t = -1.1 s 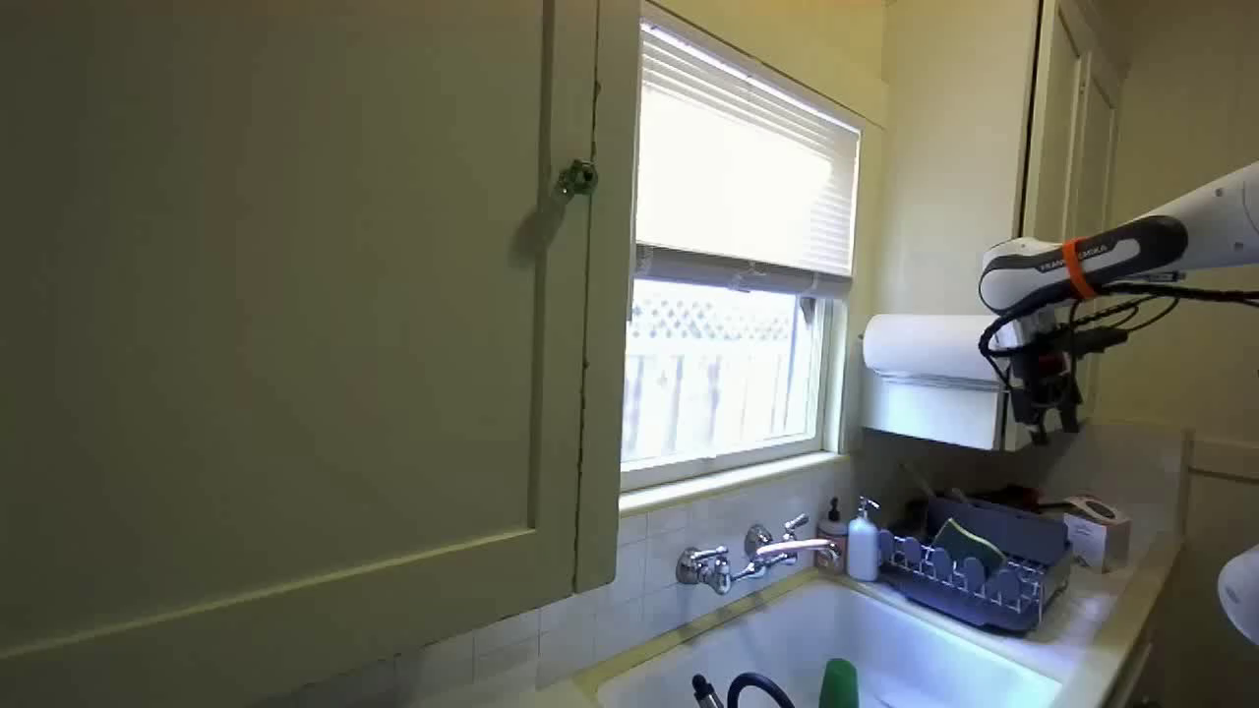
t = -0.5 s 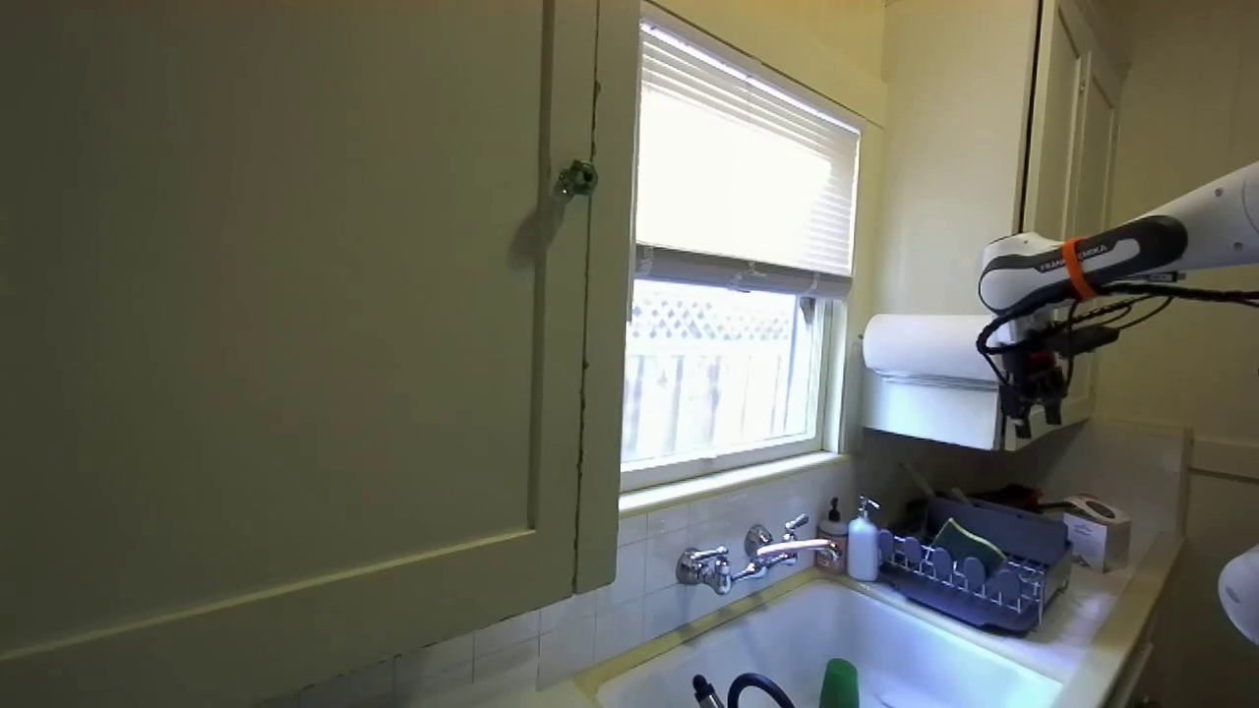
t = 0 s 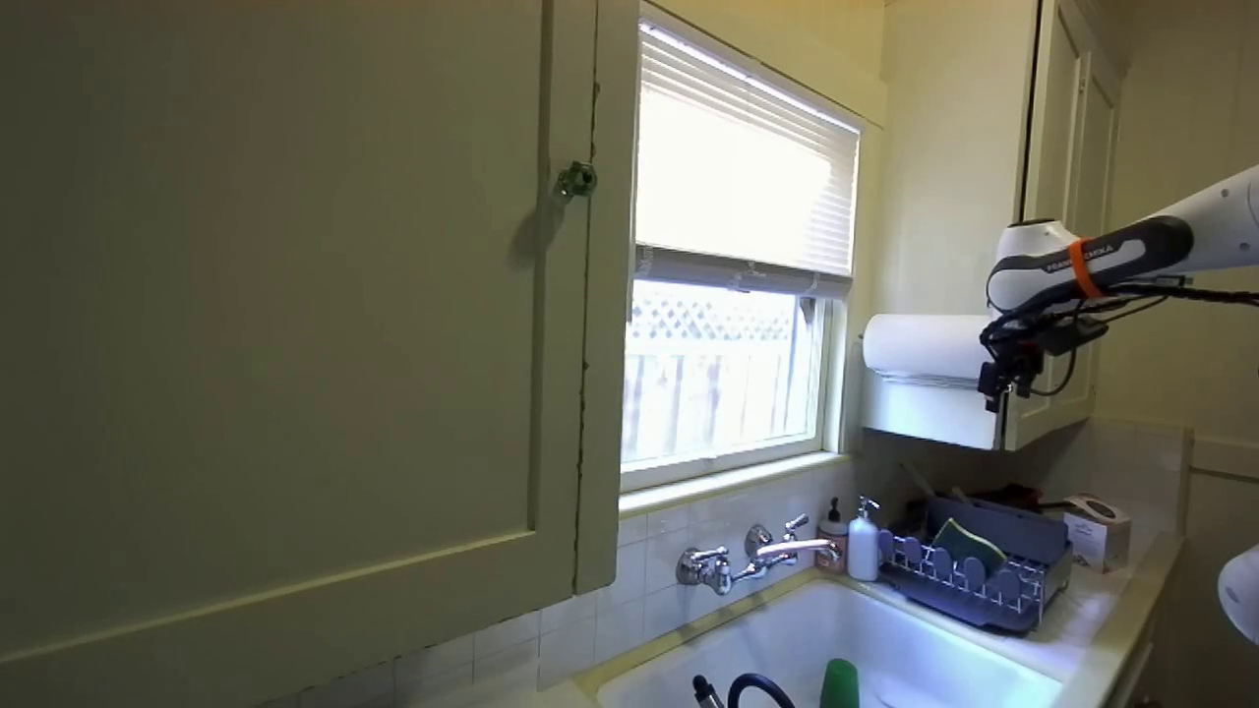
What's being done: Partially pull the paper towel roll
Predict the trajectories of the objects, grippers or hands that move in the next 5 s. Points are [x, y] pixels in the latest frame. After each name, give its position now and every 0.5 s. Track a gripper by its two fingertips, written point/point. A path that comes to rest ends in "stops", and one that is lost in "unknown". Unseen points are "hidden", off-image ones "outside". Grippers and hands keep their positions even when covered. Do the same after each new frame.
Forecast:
gripper: [1022, 392]/[995, 408] [1015, 374]/[988, 390] [1007, 375]/[995, 383] [1011, 364]/[998, 374] [1006, 365]/[998, 371] [1001, 365]/[995, 369] [997, 363]/[990, 368] [988, 370]/[988, 371] [988, 377]/[988, 377] [989, 388]/[988, 389] [991, 400]/[991, 400]

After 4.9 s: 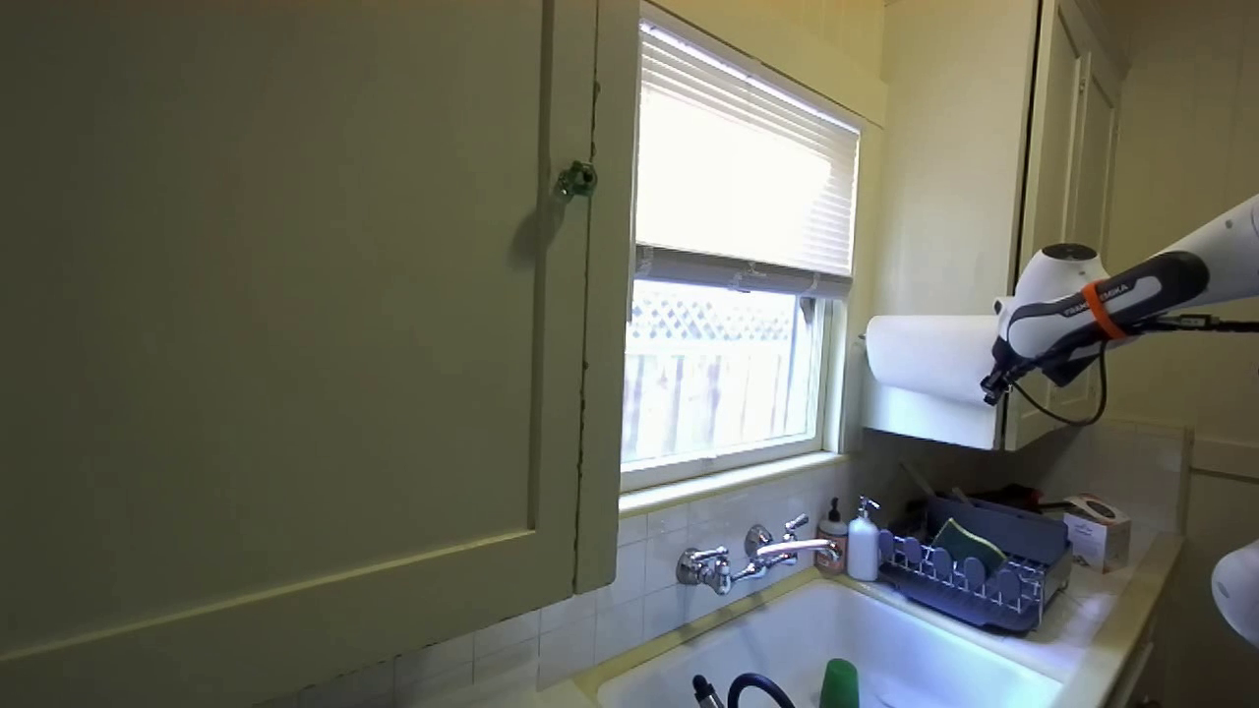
gripper: [990, 398]/[990, 399] [996, 413]/[996, 413] [998, 419]/[998, 420] [993, 421]/[993, 422] [985, 426]/[985, 426] [987, 431]/[987, 432] [988, 436]/[987, 436] [991, 441]/[989, 444] [1038, 453]/[1029, 464] [1072, 396]/[1052, 406] [1061, 347]/[1030, 357]

